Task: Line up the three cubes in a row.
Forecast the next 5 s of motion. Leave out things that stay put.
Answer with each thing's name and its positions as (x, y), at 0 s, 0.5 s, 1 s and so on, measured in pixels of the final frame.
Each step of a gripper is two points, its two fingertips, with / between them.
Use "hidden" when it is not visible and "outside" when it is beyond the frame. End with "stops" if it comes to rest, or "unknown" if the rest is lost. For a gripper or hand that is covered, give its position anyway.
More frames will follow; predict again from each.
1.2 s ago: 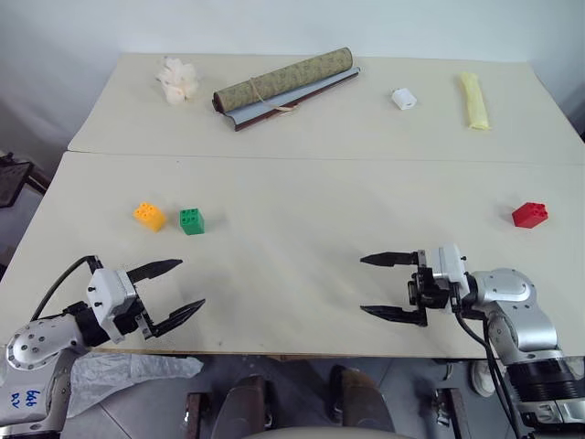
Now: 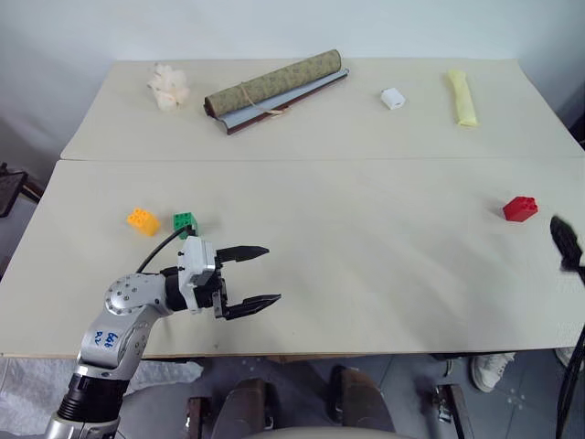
red toy cube: (520, 209) (507, 204) (486, 195) (414, 206) (383, 222) (352, 238) (355, 238) (357, 239) (359, 239) (362, 240) (364, 240)
green toy cube: (186, 225) (186, 225) (184, 225) (177, 228) (178, 227) (179, 227) (182, 226) (185, 225) (193, 224) (250, 227) (308, 231)
left gripper: (270, 251)/(282, 295) (266, 249)/(279, 294) (259, 247)/(272, 292) (241, 244)/(257, 288) (220, 248)/(241, 288) (199, 252)/(224, 288) (123, 268)/(167, 277) (143, 245)/(193, 245) (176, 227)/(211, 227) (240, 224)/(256, 235) (306, 223)/(307, 243)
right gripper: (554, 216)/(583, 224) (528, 187)/(542, 193) (490, 183)/(488, 193) (409, 192)/(399, 215) (376, 199)/(372, 230) (342, 206)/(346, 245) (387, 204)/(383, 245) (392, 211)/(389, 253) (383, 217)/(382, 260) (405, 230)/(400, 271) (429, 241)/(420, 282)

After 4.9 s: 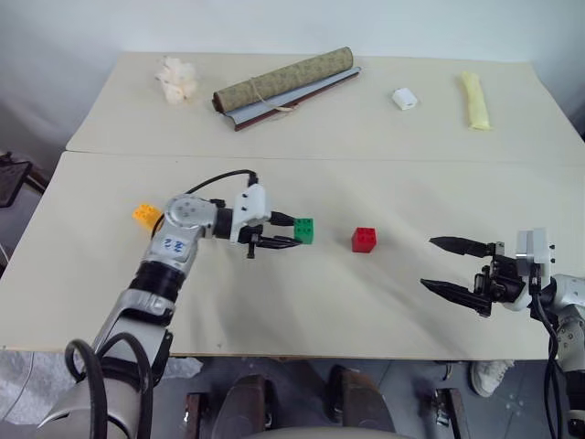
green toy cube: (303, 230) (327, 235) (323, 234) (320, 234) (324, 234) (314, 236) stops
yellow toy cube: (148, 217) (150, 216) (144, 219) hidden (148, 216) (136, 227) (178, 234) (263, 235) stops
left gripper: (301, 222)/(303, 242) (325, 226)/(324, 245) (298, 201)/(299, 241) (191, 208)/(212, 242) (104, 235)/(143, 250) (127, 214)/(157, 230) (181, 226)/(196, 242) (269, 229)/(269, 250) (230, 226)/(236, 254) (191, 224)/(203, 258) (168, 222)/(183, 261)
right gripper: (429, 240)/(420, 280) (432, 248)/(420, 288) (421, 245)/(411, 285) (394, 233)/(388, 277) (375, 223)/(370, 270) (380, 241)/(376, 286) (391, 249)/(382, 293) (406, 247)/(394, 292) (411, 237)/(403, 281) (416, 226)/(412, 271) (420, 220)/(417, 265)

